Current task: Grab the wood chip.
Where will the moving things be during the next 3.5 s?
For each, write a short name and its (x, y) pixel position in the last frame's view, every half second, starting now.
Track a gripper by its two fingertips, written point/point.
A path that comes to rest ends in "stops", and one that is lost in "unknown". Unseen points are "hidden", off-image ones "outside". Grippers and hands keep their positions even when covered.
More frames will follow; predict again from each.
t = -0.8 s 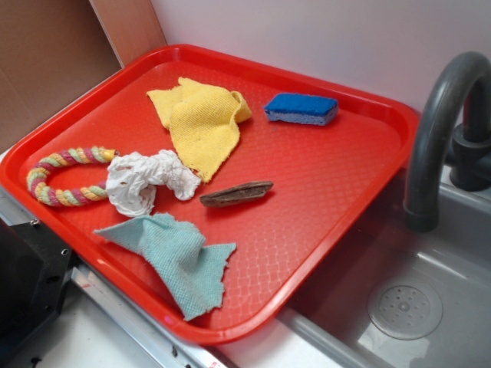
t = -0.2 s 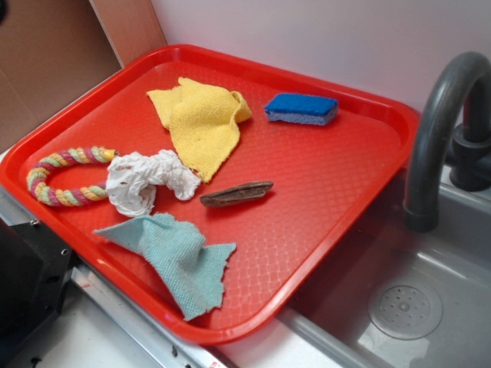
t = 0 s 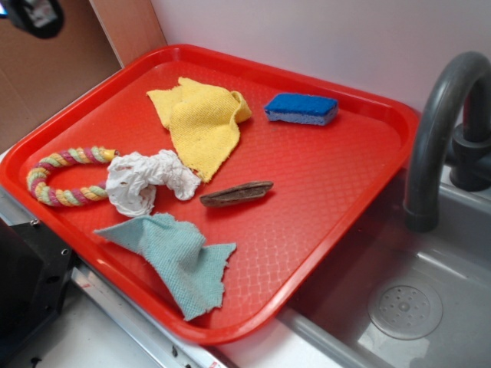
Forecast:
brown wood chip: (236, 194) (236, 194) (236, 194) (236, 194) (236, 194) (225, 168) (205, 124) (189, 89)
robot's right gripper: (14, 14)/(47, 29) (140, 70)/(171, 97) (192, 117)/(216, 148) (215, 155)/(234, 191) (226, 182)/(240, 220) (238, 193)/(246, 219) (230, 188)/(239, 210) (178, 75)/(192, 83)

